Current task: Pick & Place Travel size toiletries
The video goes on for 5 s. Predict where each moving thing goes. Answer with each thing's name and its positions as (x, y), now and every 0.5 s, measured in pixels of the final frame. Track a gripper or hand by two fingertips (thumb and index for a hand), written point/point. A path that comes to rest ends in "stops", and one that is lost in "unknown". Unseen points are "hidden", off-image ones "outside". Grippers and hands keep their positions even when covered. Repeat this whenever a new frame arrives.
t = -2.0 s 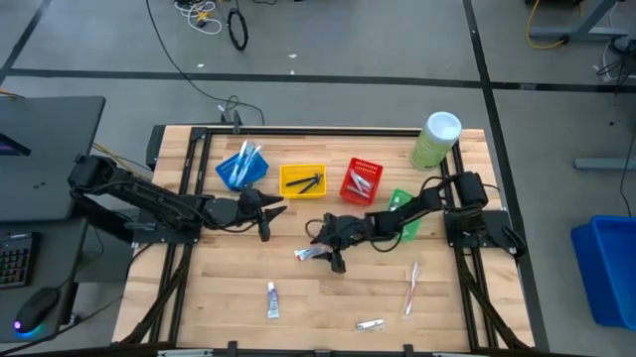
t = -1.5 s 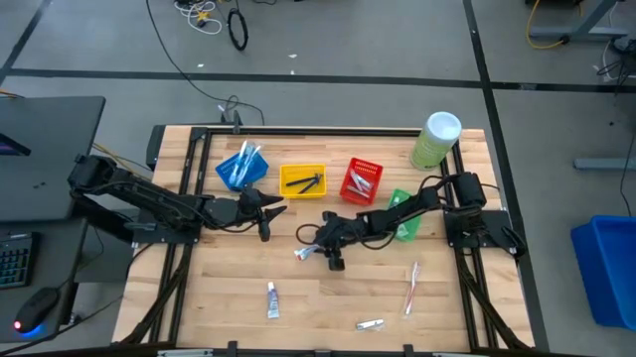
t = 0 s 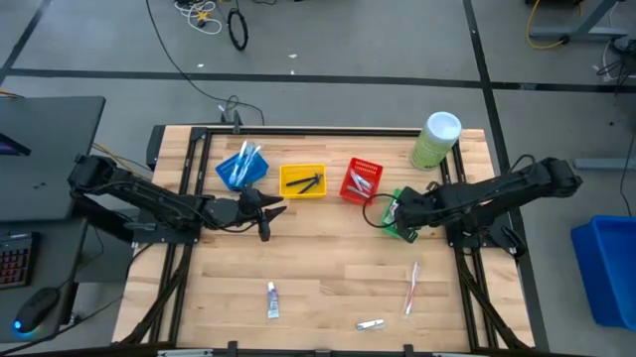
wrapped red and white toothbrush: (411, 289) (411, 289) (411, 289) (411, 289) (411, 289) (412, 289) (411, 290) (389, 282) (355, 243) (342, 204) (336, 203)
robot's left gripper: (283, 199)/(287, 206) (283, 199)/(286, 206) (283, 198)/(286, 204) (283, 198)/(286, 205) (283, 198)/(286, 205) (283, 198)/(286, 205) (283, 198)/(286, 205) (283, 198)/(286, 204) (282, 194)/(285, 201) (307, 205)/(309, 213) (337, 204)/(340, 216)
robot's right gripper: (409, 214)/(413, 209) (406, 212)/(412, 206) (390, 215)/(398, 205) (398, 257)/(405, 251) (410, 283)/(419, 281) (411, 285)/(419, 284) (413, 284)/(416, 283) (386, 290)/(386, 290) (353, 237)/(354, 235) (336, 204)/(336, 203) (332, 207)/(332, 205)

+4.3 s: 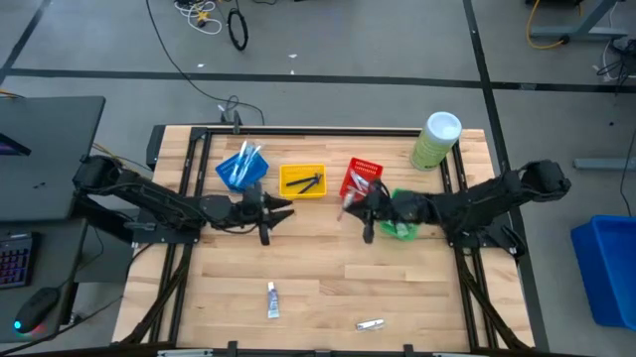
wrapped red and white toothbrush: (346, 204) (336, 203) (336, 203) (336, 203) (305, 183) (278, 166) (254, 152) (252, 154) (249, 157) (248, 159) (246, 162)
robot's left gripper: (292, 202)/(294, 209) (327, 204)/(330, 214) (337, 204)/(341, 213) (338, 209)/(338, 209) (325, 199)/(325, 200) (264, 167)/(265, 168) (247, 158)/(248, 159) (244, 162)/(248, 164) (251, 155)/(257, 158) (276, 165)/(279, 168) (291, 181)/(292, 183)

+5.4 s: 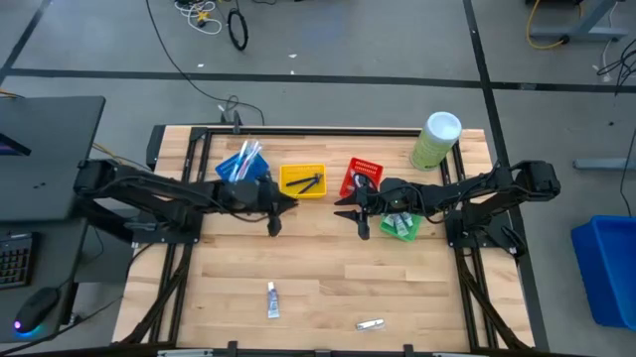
silver nail clipper: (371, 324) (371, 324) (371, 324) (371, 324) (371, 324) (371, 324) (370, 320) (368, 300) (366, 279) (365, 216) (365, 178)
robot's left gripper: (297, 200)/(298, 202) (304, 217)/(304, 220) (303, 225)/(304, 227) (303, 227)/(304, 230) (303, 223)/(304, 230) (303, 216)/(304, 223) stops
robot's right gripper: (334, 213)/(335, 204) (334, 209)/(335, 200) (335, 219)/(335, 211) (341, 240)/(339, 231) (356, 285)/(351, 277) (375, 320)/(371, 307) (372, 329)/(368, 316) (374, 326)/(371, 318) (372, 310)/(371, 306) (367, 206)/(369, 203) (365, 179)/(367, 177)

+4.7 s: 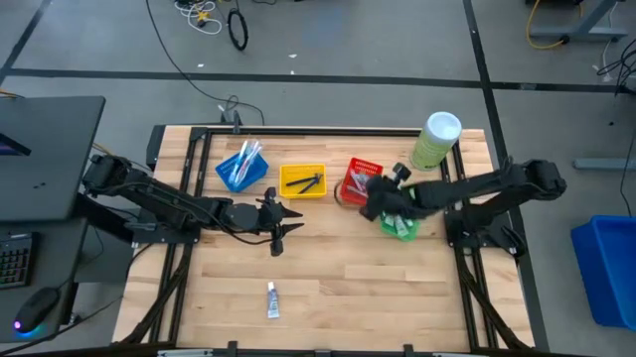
robot's left gripper: (303, 216)/(304, 223) (303, 216)/(304, 223) (303, 220)/(304, 227) (308, 234)/(307, 243) (301, 249)/(304, 259) (276, 285)/(283, 289) (270, 297)/(279, 300) (266, 294)/(274, 298) (291, 280)/(293, 282) (312, 235)/(314, 236) (334, 209)/(335, 211)
robot's right gripper: (369, 185)/(371, 182) (361, 180)/(364, 177) (353, 183)/(359, 175) (340, 189)/(344, 178) (340, 180)/(343, 171) (341, 165)/(345, 156) (341, 161)/(345, 153) (341, 163)/(345, 156) (341, 166)/(344, 159) (343, 203)/(344, 194) (342, 217)/(343, 203)

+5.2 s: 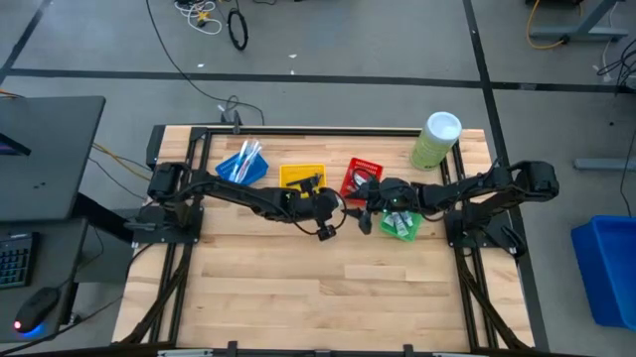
small toothpaste tube: hidden (337, 204) (337, 204) (337, 204) (338, 204) (354, 207) (386, 213) (401, 214) (404, 217) stops
robot's left gripper: (334, 205)/(335, 207) (335, 204)/(336, 206) (338, 203)/(339, 205) (337, 200)/(338, 202) (337, 197)/(340, 203) (336, 197)/(340, 204) (336, 197)/(340, 205) (335, 193)/(339, 201) (335, 195)/(339, 203) (300, 177)/(304, 186) (240, 151)/(245, 159)
robot's right gripper: (341, 211)/(345, 198) (338, 204)/(341, 193) (338, 200)/(340, 193) (339, 199)/(340, 195) (339, 200)/(340, 195) (347, 203)/(348, 199) (386, 206)/(387, 202) (407, 209)/(409, 206) (399, 212)/(403, 206) (392, 200)/(393, 193) (409, 202)/(408, 194)

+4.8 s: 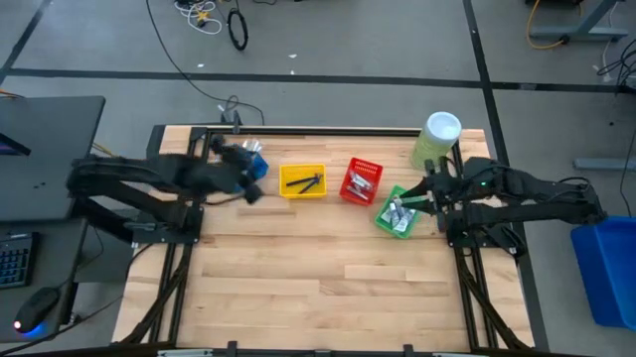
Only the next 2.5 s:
human hand: outside (12, 301)/(25, 305) (32, 297)/(44, 305) stops
robot's left gripper: (262, 154)/(267, 163) (231, 163)/(234, 171) (224, 173)/(226, 182) (238, 183)/(240, 192) (245, 190)/(246, 199) (248, 192)/(249, 201)
robot's right gripper: (401, 204)/(400, 196) (411, 204)/(410, 196) (423, 213)/(421, 206) (415, 218)/(413, 212) (407, 223)/(405, 217) (404, 225)/(402, 219)

